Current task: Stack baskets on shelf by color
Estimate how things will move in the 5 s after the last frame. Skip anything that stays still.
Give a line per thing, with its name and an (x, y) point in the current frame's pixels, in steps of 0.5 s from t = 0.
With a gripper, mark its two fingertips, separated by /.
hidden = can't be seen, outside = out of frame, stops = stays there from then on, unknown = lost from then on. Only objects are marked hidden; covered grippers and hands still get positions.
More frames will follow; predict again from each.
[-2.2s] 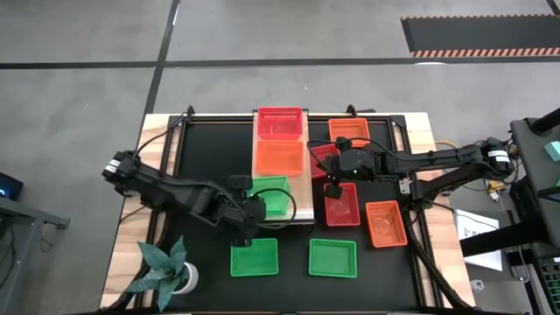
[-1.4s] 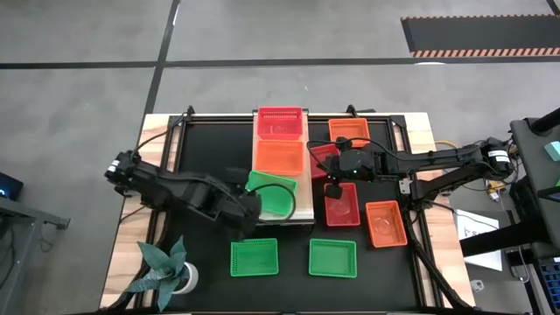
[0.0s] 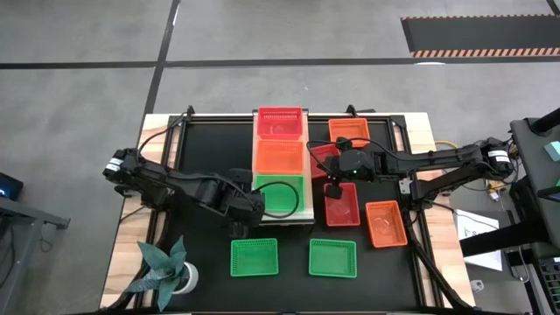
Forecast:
red plastic basket: (324, 161) (324, 161) (324, 161) (324, 161) (324, 161) (324, 161) (324, 161) (324, 161) (324, 161) (326, 152) (329, 142)
left gripper: (258, 192)/(252, 195) (255, 187)/(248, 192) (249, 176)/(245, 181) (246, 172)/(243, 177) (244, 168)/(242, 171) (237, 161)/(235, 164) stops
right gripper: (334, 163)/(345, 161) (334, 163)/(345, 161) (334, 163)/(345, 161) (333, 162)/(344, 159) (333, 162)/(344, 159) (333, 162)/(344, 159) (334, 162)/(345, 159) (335, 161)/(345, 159) (338, 160)/(343, 159) (342, 153)/(345, 153) (345, 145)/(349, 146)

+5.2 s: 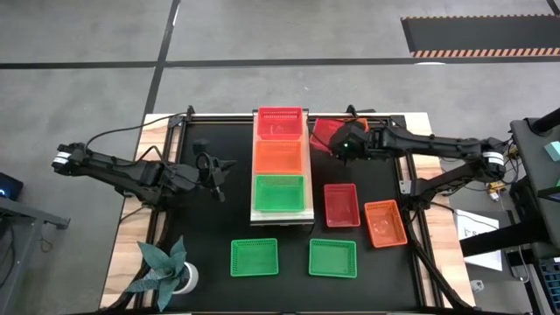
red plastic basket: (331, 137) (327, 126) (318, 115) (293, 108) (286, 113) (279, 117) (277, 119) (281, 123) stops
left gripper: (237, 161)/(235, 164) (237, 161)/(235, 164) (237, 161)/(235, 164) (237, 161)/(235, 164) (234, 165)/(233, 169) (232, 170)/(231, 173) (234, 171)/(233, 175) (234, 171)/(233, 175) (234, 171)/(233, 175) (241, 167)/(240, 171) (249, 163)/(248, 167)
right gripper: (347, 142)/(350, 143) (343, 131)/(346, 132) (334, 121)/(338, 122) (311, 114)/(314, 115) (304, 117)/(308, 117) (298, 119)/(301, 119) (297, 121)/(300, 121) (299, 123)/(304, 123) (298, 122)/(308, 122) (308, 130)/(318, 130) (318, 139)/(329, 139)

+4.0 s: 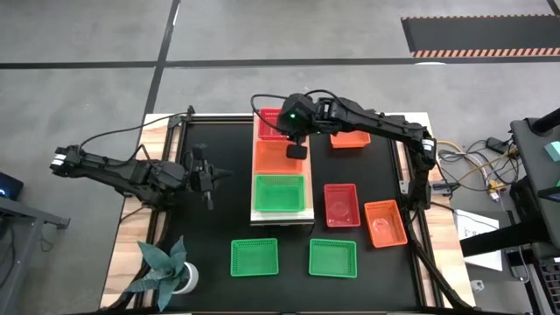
left gripper: (234, 171)/(233, 175) (241, 167)/(240, 171) (249, 163)/(248, 167) (253, 160)/(252, 164) (246, 159)/(245, 165) (241, 157)/(240, 166) stops
right gripper: (298, 122)/(308, 122) (308, 130)/(318, 130) (318, 139)/(329, 139) (327, 148)/(337, 148) (329, 156)/(340, 155) (332, 160)/(342, 160) (338, 153)/(346, 157) (343, 146)/(349, 153) (347, 142)/(352, 151) stops

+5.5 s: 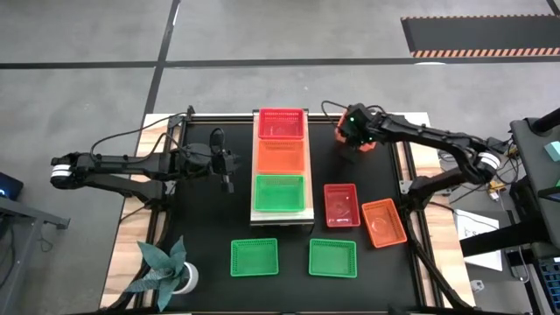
orange plastic basket: (358, 130) (356, 125) (324, 134) (296, 139) (282, 144) (281, 145) (281, 147) (281, 151) (281, 155) stops
right gripper: (352, 141)/(353, 144) (352, 137)/(353, 141) (324, 147)/(325, 150) (298, 153)/(299, 157) (283, 158)/(284, 162) (282, 160)/(283, 164) (281, 162)/(282, 165) (281, 165)/(282, 169) (282, 168)/(283, 172) (283, 166)/(285, 174) (294, 164)/(296, 173)

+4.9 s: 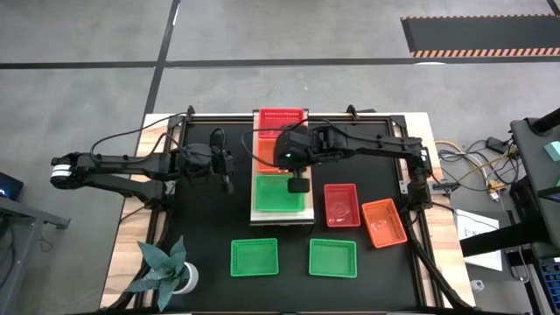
left gripper: (249, 157)/(248, 162) (249, 157)/(248, 162) (247, 156)/(247, 161) (249, 164)/(248, 169) (246, 191)/(243, 196) (239, 221)/(233, 227) (240, 235)/(231, 240) (240, 248)/(229, 252) (240, 256)/(229, 260) (237, 256)/(229, 259) (235, 256)/(230, 258)
right gripper: (291, 164)/(292, 173) (306, 165)/(309, 174) (310, 171)/(313, 177) (317, 168)/(320, 172) (325, 161)/(327, 165) stops

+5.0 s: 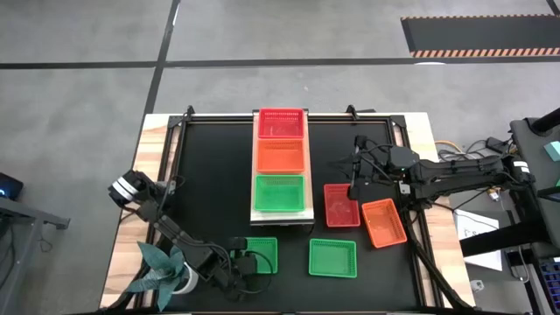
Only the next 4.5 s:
green plastic basket: (254, 255) (254, 263) (261, 239) (269, 207) (276, 185) (277, 185) (277, 187) (277, 188) (278, 190) (279, 192)
left gripper: (235, 256)/(230, 258) (235, 261)/(230, 263) (241, 238)/(237, 240) (250, 208)/(246, 210) (256, 188)/(253, 189) (258, 187)/(254, 188) (257, 187)/(254, 189) stops

